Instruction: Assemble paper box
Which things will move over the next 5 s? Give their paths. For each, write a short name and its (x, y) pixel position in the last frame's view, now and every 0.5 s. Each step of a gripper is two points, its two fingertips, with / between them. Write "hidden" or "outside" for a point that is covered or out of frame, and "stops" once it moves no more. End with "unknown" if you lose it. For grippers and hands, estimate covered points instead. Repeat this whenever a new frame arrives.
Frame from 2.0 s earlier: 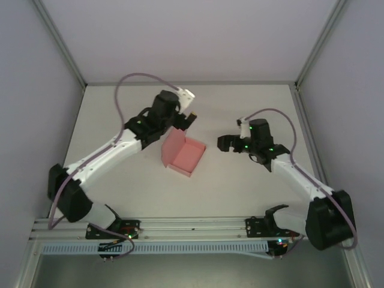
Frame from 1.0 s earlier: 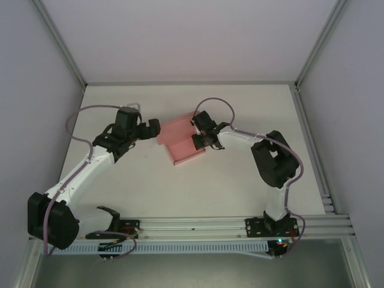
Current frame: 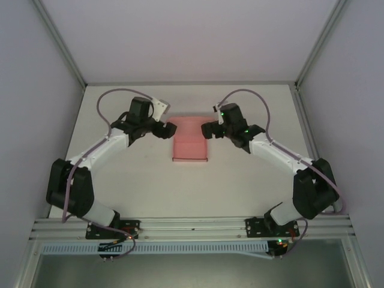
pink paper box: (190, 139) (189, 137) (189, 134) (191, 130) (194, 127) (195, 132) (195, 139) (195, 144) stops
robot's left gripper: (159, 117)/(175, 125) (170, 122)/(174, 124) (173, 121)/(173, 121) (179, 115)/(179, 115) (181, 115)/(181, 115) (182, 127)/(182, 127) (172, 132)/(191, 134) (160, 133)/(179, 130) (169, 142)/(184, 137) (177, 144)/(183, 141) (178, 142)/(179, 141)
robot's right gripper: (205, 126)/(225, 120) (207, 123)/(213, 119) (209, 124)/(209, 124) (210, 113)/(210, 113) (210, 116)/(210, 116) (211, 127)/(211, 127) (210, 132)/(211, 132) (210, 143)/(214, 142) (211, 150)/(223, 148) (218, 150)/(238, 149) (218, 145)/(236, 148)

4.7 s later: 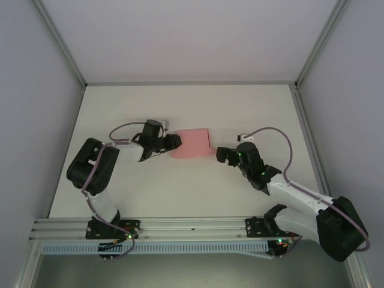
pink paper box: (193, 143) (192, 144) (191, 145) (190, 143) (199, 145) (202, 155) (200, 154) (199, 154) stops
robot's left gripper: (177, 142)/(182, 140) (177, 144)/(178, 143) (177, 145)/(179, 144) (173, 137)/(182, 133) (191, 132)/(205, 150) (192, 141)/(201, 161) (195, 146)/(199, 158) (192, 148)/(194, 157) (191, 149)/(193, 160) stops
robot's right gripper: (221, 148)/(241, 149) (213, 139)/(229, 143) (201, 139)/(209, 144) (202, 134)/(206, 137) (210, 135)/(213, 141) (212, 144)/(215, 152) (212, 142)/(216, 150) (222, 128)/(233, 144) (227, 127)/(241, 128) (213, 148)/(222, 137) (214, 151)/(219, 141)

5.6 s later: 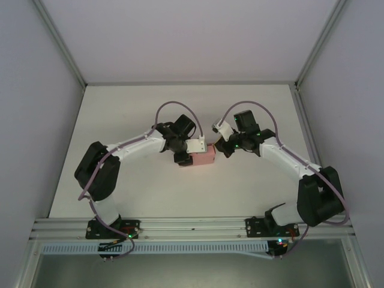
robot's left gripper: (191, 149)/(192, 161) (190, 146)/(192, 157) (191, 144)/(193, 155) (191, 142)/(195, 156) (182, 129)/(193, 148) (173, 140)/(178, 145) (178, 145)/(178, 145) (178, 142)/(178, 142) (178, 144)/(178, 144) (178, 145)/(178, 145) (181, 154)/(181, 154)

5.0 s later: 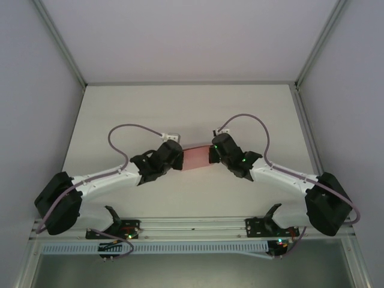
pink paper box: (196, 157) (198, 159) (200, 161) (202, 162) (202, 163) (200, 163) (199, 163) (197, 160) stops
robot's left gripper: (181, 154)/(181, 154) (183, 155)/(183, 155) (185, 156)/(185, 156) (185, 156)/(185, 156) (178, 161)/(191, 166) (170, 155)/(191, 157) (175, 160)/(186, 159) (180, 158)/(180, 158) (180, 157)/(180, 157) (180, 149)/(189, 152) (149, 125)/(170, 124)
robot's right gripper: (213, 147)/(213, 147) (209, 150)/(216, 149) (209, 151)/(226, 150) (217, 149)/(225, 150) (217, 152)/(222, 154) (216, 154)/(219, 155) (215, 154)/(218, 155) (213, 153)/(214, 153) (213, 152)/(213, 152) (213, 149)/(218, 149) (196, 152)/(208, 135)

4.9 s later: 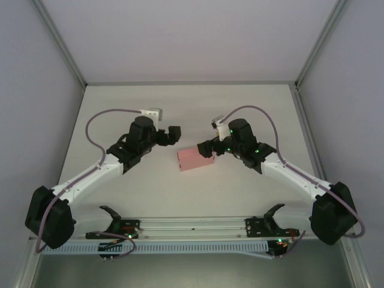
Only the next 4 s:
pink paper box: (196, 158) (196, 158) (197, 153) (199, 142) (199, 140) (199, 143) stops
robot's left gripper: (158, 125)/(178, 126) (140, 131)/(161, 129) (140, 132)/(160, 130) (137, 133)/(157, 130) (134, 136)/(154, 132) (127, 134)/(149, 129) (116, 130)/(137, 123) (104, 130)/(126, 124) (103, 139)/(125, 135)
robot's right gripper: (199, 144)/(216, 133) (196, 165)/(194, 145) (199, 160)/(198, 152) (202, 143)/(202, 134) (201, 138)/(201, 130) (200, 158)/(202, 137) (201, 145)/(211, 123) (250, 130)/(273, 129) (252, 136)/(274, 136)

